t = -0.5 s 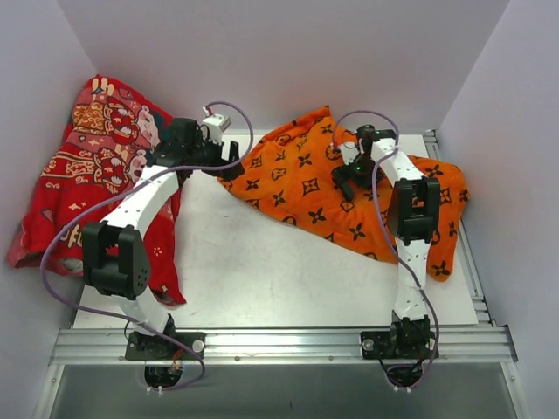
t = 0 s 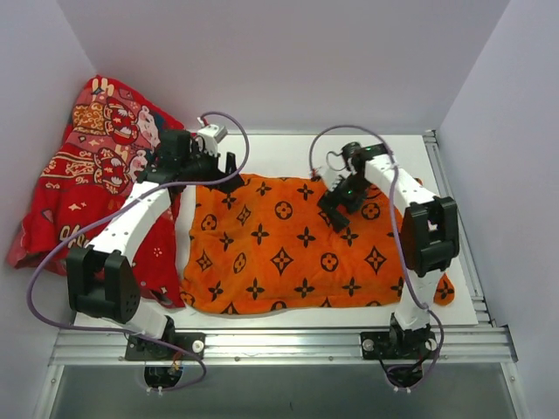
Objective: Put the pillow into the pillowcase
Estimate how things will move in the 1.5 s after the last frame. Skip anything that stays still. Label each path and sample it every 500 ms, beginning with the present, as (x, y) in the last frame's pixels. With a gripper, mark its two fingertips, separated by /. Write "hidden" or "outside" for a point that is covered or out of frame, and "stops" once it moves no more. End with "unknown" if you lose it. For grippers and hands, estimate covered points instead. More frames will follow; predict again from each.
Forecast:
orange patterned pillow: (311, 244) (311, 238) (311, 211) (311, 211)
robot's left gripper: (223, 174)/(245, 183) (256, 229)/(273, 238) (235, 157)/(256, 164) (200, 181)/(228, 190)
robot's right gripper: (335, 231)/(346, 213) (371, 242)/(387, 232) (375, 199)/(397, 193) (375, 219)/(398, 213)

